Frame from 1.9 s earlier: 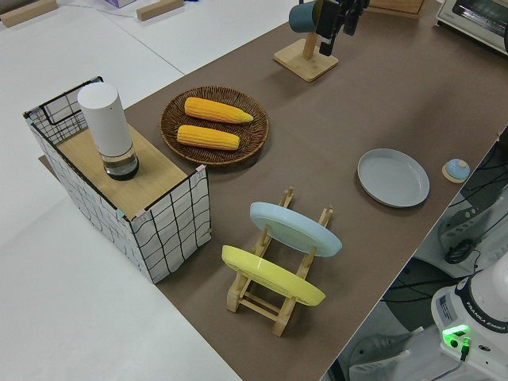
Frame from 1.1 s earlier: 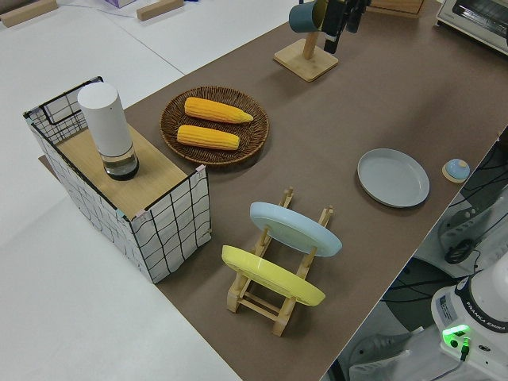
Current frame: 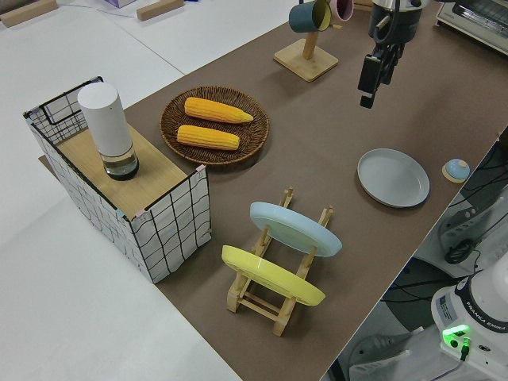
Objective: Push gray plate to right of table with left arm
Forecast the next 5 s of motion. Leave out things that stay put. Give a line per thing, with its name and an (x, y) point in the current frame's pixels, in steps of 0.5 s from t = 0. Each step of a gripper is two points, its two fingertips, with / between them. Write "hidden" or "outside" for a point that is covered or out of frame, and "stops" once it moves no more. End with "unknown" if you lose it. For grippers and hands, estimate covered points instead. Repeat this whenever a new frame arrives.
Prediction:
black robot gripper: (366, 106)/(385, 83) (371, 141)/(389, 117) (375, 176)/(393, 150) (379, 209)/(396, 182) (377, 209)/(392, 185) (375, 210)/(389, 187) (374, 208)/(384, 192) (376, 205)/(379, 199) (376, 203)/(379, 199) (378, 201)/(380, 198) (383, 196)/(386, 193)

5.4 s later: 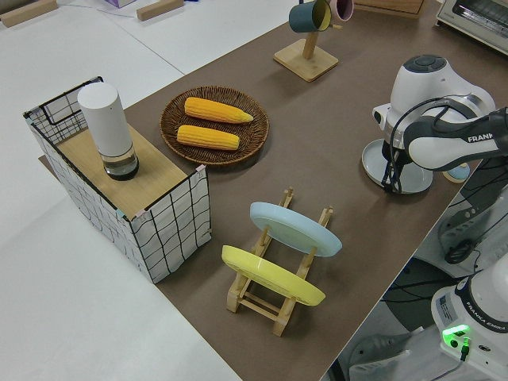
gray plate: (397, 166) (410, 152) (423, 138) (428, 129) (434, 122) (439, 116) (444, 113) (448, 111) (456, 110) (459, 108) (459, 106)
black robot gripper: (387, 191)/(390, 188) (403, 175)/(405, 172) (418, 160)/(421, 156) (425, 153)/(427, 150) (433, 145)/(435, 142) (441, 137)/(443, 133) (446, 134)/(448, 130) (451, 132)/(453, 129) (457, 131)/(460, 128) (461, 129)/(464, 125) (462, 127)/(465, 122)

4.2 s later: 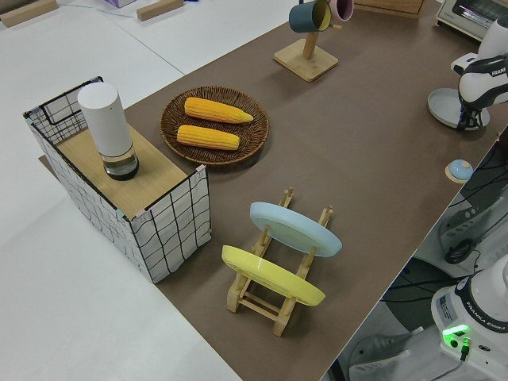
black robot gripper: (460, 130)/(463, 127) (461, 128)/(464, 124) (462, 126)/(466, 120) (459, 121)/(468, 110) (456, 116)/(469, 99) (447, 101)/(463, 82) (432, 76)/(447, 57) (404, 66)/(422, 46) (375, 58)/(395, 37) (365, 49)/(387, 27) (361, 40)/(385, 19)

